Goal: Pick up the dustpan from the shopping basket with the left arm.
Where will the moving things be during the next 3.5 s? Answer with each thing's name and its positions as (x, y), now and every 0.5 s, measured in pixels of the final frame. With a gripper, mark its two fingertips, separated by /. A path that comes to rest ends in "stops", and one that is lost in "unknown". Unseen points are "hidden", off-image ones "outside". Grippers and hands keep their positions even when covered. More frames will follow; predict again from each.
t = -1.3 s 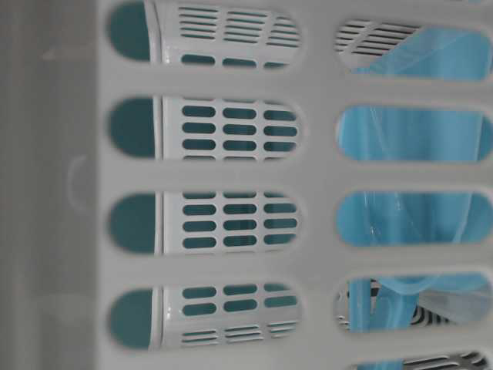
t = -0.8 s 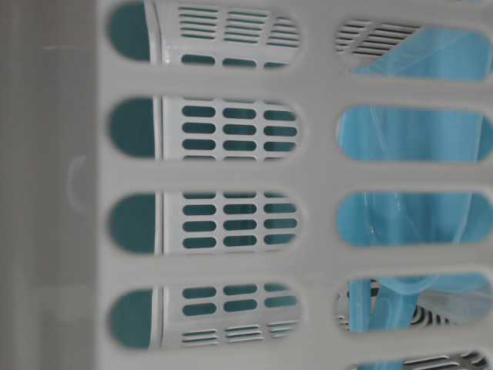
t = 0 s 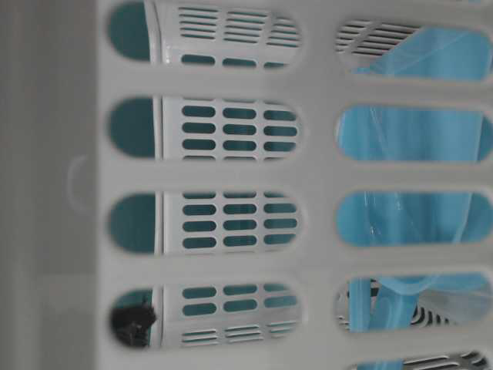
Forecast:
blue plastic dustpan: (426, 174) (426, 174) (420, 166) (317, 154) (183, 145) hidden hidden hidden
black robot gripper: (156, 316)/(151, 281) (291, 310)/(285, 335) (361, 314)/(354, 334) (319, 306)/(310, 320) (206, 291)/(193, 301) outside outside outside

